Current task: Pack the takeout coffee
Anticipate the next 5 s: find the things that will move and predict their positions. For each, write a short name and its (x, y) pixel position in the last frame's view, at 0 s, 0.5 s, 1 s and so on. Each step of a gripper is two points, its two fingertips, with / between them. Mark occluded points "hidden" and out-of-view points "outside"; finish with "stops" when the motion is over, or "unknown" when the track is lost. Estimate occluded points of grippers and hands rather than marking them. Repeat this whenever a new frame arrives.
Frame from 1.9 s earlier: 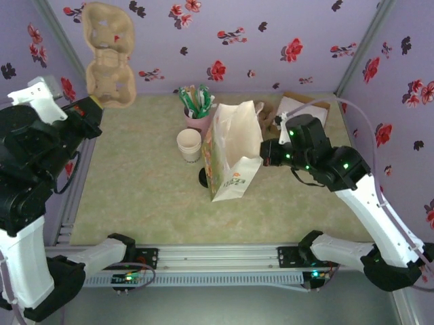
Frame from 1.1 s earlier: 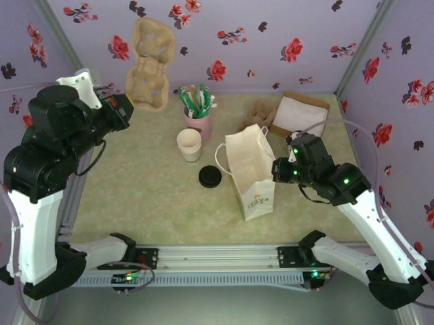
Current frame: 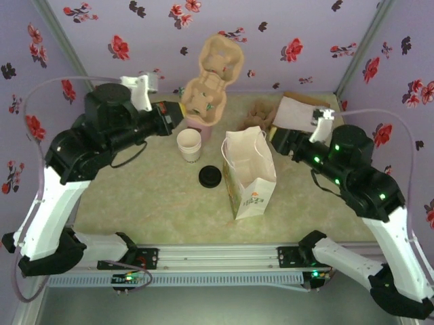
brown pulp cup carrier: (212, 80) (232, 83) (234, 83) (238, 83) (233, 94) (238, 105) (254, 111) (257, 118) (246, 125) (254, 140) (245, 138)
robot's left gripper: (183, 107)/(183, 107) (204, 114)/(204, 114) (208, 113)/(208, 113) (212, 114)/(212, 114) (192, 111)/(206, 109) (173, 115)/(194, 117) (206, 136)/(226, 142) (222, 144)/(228, 145) (218, 145)/(218, 145) stops
robot's right gripper: (273, 130)/(286, 132) (237, 117)/(245, 119) (234, 115)/(240, 116) (238, 114)/(240, 114) (243, 116)/(244, 116) (246, 144)/(247, 144) (265, 142)/(266, 142) (269, 145)/(270, 145) (254, 154)/(254, 154) (260, 166)/(260, 166) (261, 165)/(261, 165)

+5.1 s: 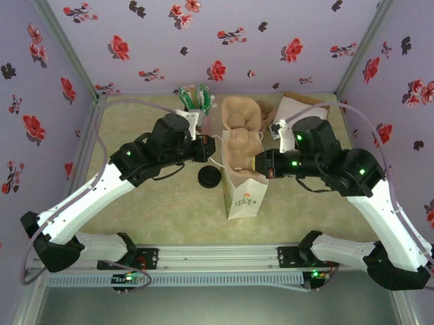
brown pulp cup carrier: (243, 137) (238, 147) (243, 159) (247, 165) (249, 172) (250, 175) (256, 167) (265, 160) (275, 158) (276, 154) (283, 144)
printed paper bag: (244, 173) (243, 173) (244, 174) (243, 175) (238, 178) (238, 179) (231, 171) (245, 164) (243, 176) (245, 173) (251, 169)
black cup lids: (210, 177) (210, 177) (208, 177) (203, 178) (199, 179) (199, 179) hidden (199, 179) stops
robot's left gripper: (215, 143)/(215, 143) (214, 141)/(214, 141) (213, 141)/(213, 141) (217, 142)/(217, 142) (224, 148)/(224, 148) (226, 150)/(226, 150) (236, 144)/(236, 144) (252, 136)/(252, 136) (255, 133)/(255, 133) (253, 140)/(253, 140) (265, 133)/(265, 133)
robot's right gripper: (253, 163)/(253, 163) (244, 171)/(244, 171) (260, 184)/(260, 184) (262, 191)/(262, 191) (264, 195)/(264, 195) (266, 200)/(267, 200) (271, 192)/(272, 192) (277, 188)/(278, 188) (287, 183)/(287, 183) (287, 179)/(288, 180) (294, 171)/(295, 171)

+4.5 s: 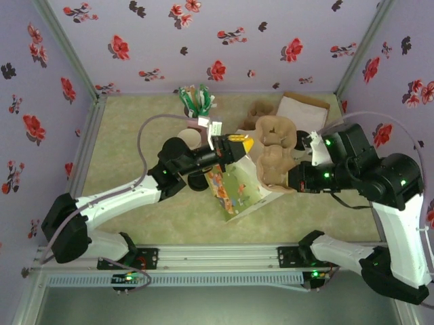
brown pulp cup carrier: (276, 154) (283, 144) (290, 135) (294, 134) (293, 141) (288, 147) (283, 154) (286, 157) (293, 157) (297, 161) (296, 163)
printed paper bag: (245, 173) (251, 169) (256, 164) (254, 164) (250, 165) (247, 165) stops
robot's left gripper: (253, 140)/(253, 140) (265, 133)/(265, 133) (265, 126)/(265, 126) (269, 147)/(269, 147) (248, 158)/(249, 162) (229, 169)/(232, 176) (204, 131)/(214, 139) (198, 80)/(216, 85) (205, 104)/(224, 114) (224, 110)/(241, 121) (225, 120)/(238, 129)
robot's right gripper: (287, 180)/(288, 180) (294, 171)/(295, 171) (297, 161)/(298, 161) (304, 160)/(304, 160) (300, 169)/(301, 169) (295, 174)/(295, 174) (292, 181)/(292, 181) (294, 182)/(295, 182) (304, 183)/(305, 183) (308, 189)/(308, 189) (307, 190)/(307, 190)

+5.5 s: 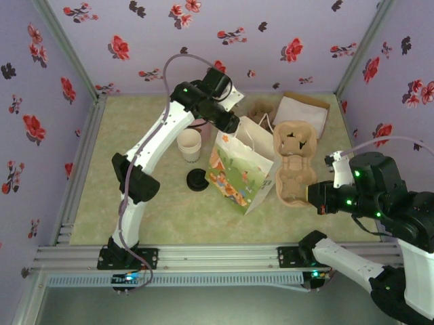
brown pulp cup carrier: (296, 164) (296, 163) (290, 165) (273, 180) (268, 183) (265, 183) (265, 180) (264, 177) stops
printed paper bag: (243, 165) (243, 163) (248, 149) (258, 156) (260, 170) (260, 172) (262, 172) (262, 167) (261, 160) (257, 162) (252, 175)
robot's left gripper: (228, 122)/(235, 127) (234, 123)/(234, 123) (252, 116)/(252, 116) (259, 122)/(259, 122) (259, 137)/(259, 137) (260, 142)/(260, 142) (262, 149)/(262, 149) (264, 155)/(264, 155) (266, 154)/(266, 154) (267, 153)/(267, 153) (261, 153)/(261, 153)
robot's right gripper: (306, 190)/(307, 190) (306, 190)/(307, 190) (302, 191)/(303, 191) (288, 204)/(288, 204) (285, 208)/(285, 208) (281, 206)/(281, 206) (280, 200)/(281, 200) (276, 191)/(276, 191) (273, 184)/(273, 184) (275, 185)/(275, 185) (272, 187)/(276, 186)

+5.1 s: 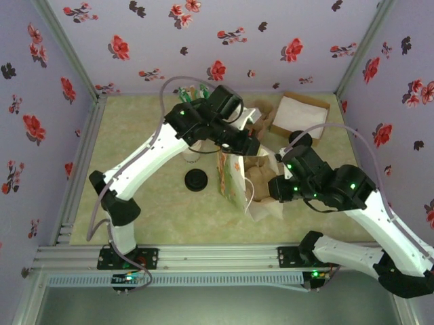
brown pulp cup carrier: (260, 177) (263, 175) (264, 187) (260, 189) (257, 190) (254, 192) (258, 184) (257, 186) (261, 187) (260, 181) (260, 183)
printed paper bag: (251, 178) (257, 177) (262, 178) (260, 180) (259, 183) (257, 185) (256, 175) (256, 175) (258, 174) (258, 170) (258, 170)
robot's left gripper: (259, 152)/(259, 152) (255, 144)/(255, 144) (256, 145)/(256, 145) (250, 157)/(250, 157) (248, 175)/(248, 175) (246, 161)/(246, 161) (243, 158)/(243, 158) (244, 163)/(244, 163) (243, 161)/(243, 161) stops
robot's right gripper: (271, 187)/(276, 186) (277, 188)/(288, 186) (284, 182)/(293, 180) (273, 193)/(284, 190) (278, 200)/(288, 197) (278, 189)/(288, 186) (266, 190)/(278, 188) (262, 185)/(272, 182) (280, 187)/(294, 184) (274, 192)/(288, 189) (278, 186)/(293, 184)

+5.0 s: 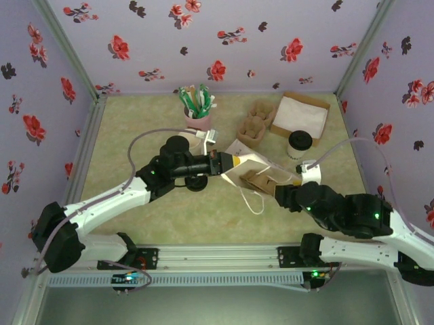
brown pulp cup carrier: (260, 183) (257, 184) (257, 186) (260, 186) (272, 199) (271, 201) (262, 198) (262, 191) stops
printed paper bag: (258, 170) (256, 171) (255, 171) (256, 173) (266, 187) (268, 200) (256, 196) (257, 185) stops
robot's left gripper: (240, 161)/(240, 161) (241, 160)/(241, 160) (241, 160)/(241, 160) (242, 160)/(242, 160) (243, 162)/(243, 162) (247, 176)/(247, 176) (238, 164)/(238, 164) (232, 162)/(232, 162) stops
robot's right gripper: (278, 186)/(293, 184) (270, 187)/(285, 184) (272, 187)/(287, 186) (267, 183)/(279, 181) (278, 173)/(286, 171) (306, 159)/(313, 162) (274, 178)/(287, 174) (270, 194)/(279, 188) (263, 198)/(272, 189) (266, 208)/(274, 200) (258, 216)/(266, 208)

